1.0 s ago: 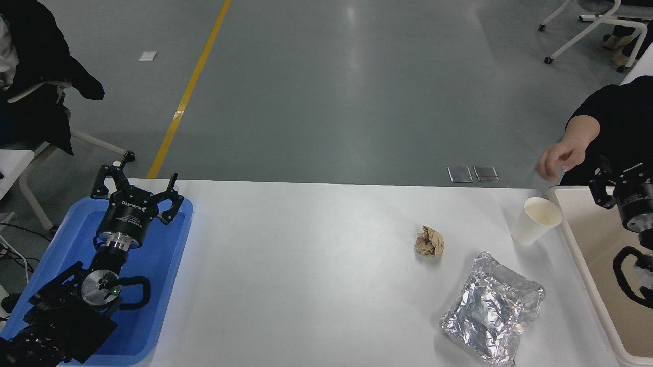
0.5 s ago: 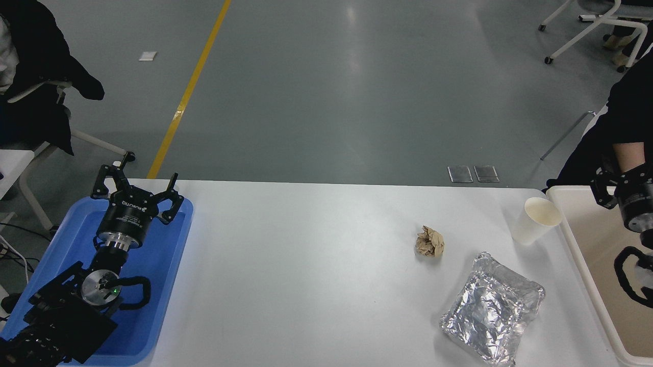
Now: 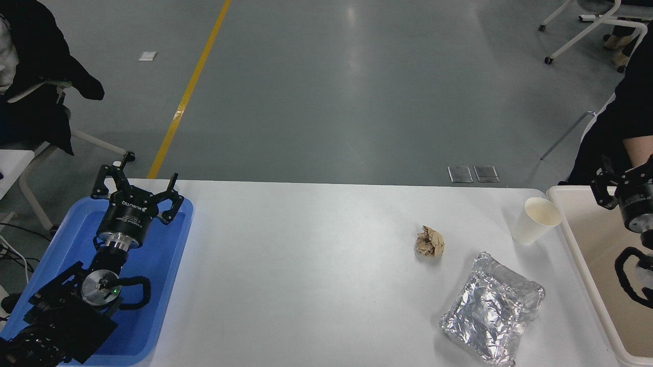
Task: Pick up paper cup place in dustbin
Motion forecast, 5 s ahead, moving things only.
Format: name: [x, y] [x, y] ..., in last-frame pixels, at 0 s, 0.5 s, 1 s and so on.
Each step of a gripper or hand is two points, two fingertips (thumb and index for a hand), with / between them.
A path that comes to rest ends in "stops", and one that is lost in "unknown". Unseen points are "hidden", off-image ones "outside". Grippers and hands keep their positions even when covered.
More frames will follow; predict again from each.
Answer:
person's hand: outside outside [576, 146]/[571, 152] [578, 144]/[573, 150] [578, 147]/[568, 154] [574, 149]/[569, 155] outside outside [640, 161]/[647, 169] stops
robot's right gripper: [651, 128]/[602, 155] outside/[604, 155] [647, 120]/[602, 151] [616, 91]/[604, 131] [628, 126]/outside [607, 149]/outside [581, 177]/[638, 192] [572, 186]/[624, 202] [555, 200]/[599, 217] [553, 215]/[590, 231] [553, 223]/[570, 230]

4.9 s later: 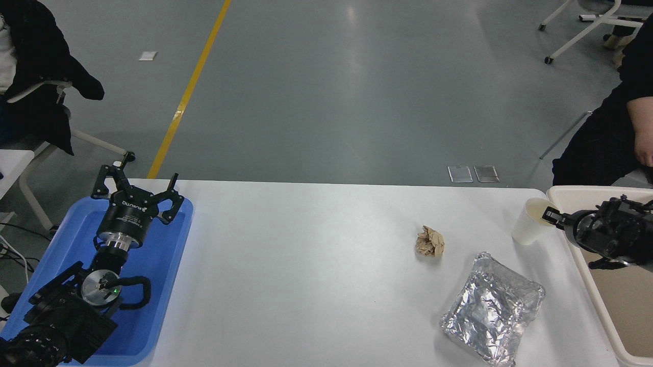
white paper cup: [536, 221] [533, 221] [539, 205] [586, 157] [623, 113] [649, 115] hidden hidden [647, 260] [611, 286] hidden
robot's right gripper: [556, 222]/[575, 230] [551, 227]/[551, 227] [553, 214]/[553, 214] [608, 164]/[608, 164] outside outside outside outside outside outside [639, 173]/outside

